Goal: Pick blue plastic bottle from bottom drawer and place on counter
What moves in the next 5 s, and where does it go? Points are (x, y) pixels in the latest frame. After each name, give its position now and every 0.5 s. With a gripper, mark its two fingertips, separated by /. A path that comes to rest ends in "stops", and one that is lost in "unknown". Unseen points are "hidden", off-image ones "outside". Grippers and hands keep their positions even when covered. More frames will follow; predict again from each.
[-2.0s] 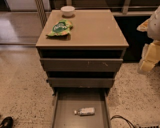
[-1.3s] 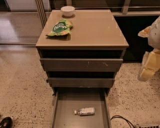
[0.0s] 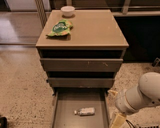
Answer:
robot gripper: (112, 127)/(108, 91) (108, 127)/(107, 90) (103, 122)/(103, 88) (96, 116)/(98, 86) (92, 117)/(94, 88) (90, 121)/(92, 94) (89, 123)/(93, 97) (88, 126)/(94, 103) (87, 127)/(93, 106) (87, 127)/(93, 107) (86, 126)/(94, 106)

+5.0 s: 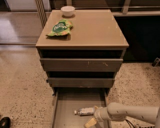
robot gripper: (86, 126)/(94, 106) (85, 123)/(95, 104) (85, 123)/(95, 104) (85, 122)/(98, 104) (84, 123)/(98, 104) (83, 121)/(96, 104) (83, 119)/(94, 103) (83, 119)/(93, 103) (80, 118)/(89, 102) (77, 118)/(85, 102) (76, 120)/(84, 104)

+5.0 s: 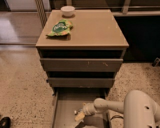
clear plastic bottle with white cap: (85, 112) (85, 116) (84, 117) (85, 117) (85, 117) (85, 117) (85, 117) (83, 119) (83, 119) (83, 117) (83, 111)
robot gripper: (76, 120)/(84, 104) (76, 120)/(84, 106) (76, 121)/(85, 107) (76, 121)/(81, 109) (76, 121)/(81, 109) (76, 122)/(83, 111) (76, 121)/(82, 112) (78, 119)/(81, 114) (78, 119)/(81, 114) (78, 117)/(81, 112) (78, 111)/(81, 105)

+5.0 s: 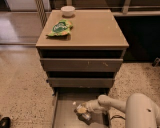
clear plastic bottle with white cap: (83, 111) (85, 102) (86, 91) (86, 90) (84, 88) (84, 81) (86, 72) (86, 72) (89, 69) (92, 63) (94, 56)
robot gripper: (78, 111)/(81, 105) (80, 102)/(83, 96) (82, 91)/(84, 85) (81, 91)/(84, 84) (78, 88)/(82, 81) (79, 81)/(82, 74) (81, 72)/(84, 64) (80, 72)/(84, 65) (82, 69)/(87, 61) (85, 63)/(90, 56) (88, 55)/(92, 48)

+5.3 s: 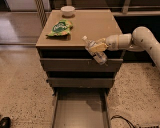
clear plastic bottle with white cap: (96, 51) (95, 49) (94, 40) (93, 28) (92, 23) (91, 23) (90, 26) (90, 30) (90, 32) (89, 35) (89, 35)
robot gripper: (90, 50)/(94, 42) (89, 48)/(94, 40) (90, 39)/(94, 32) (88, 25)/(92, 19) (86, 20)/(91, 15) (85, 20)/(89, 15) (84, 23)/(88, 18) (83, 27)/(87, 23) (82, 29)/(86, 24) (82, 31)/(85, 27) (82, 32)/(85, 28)

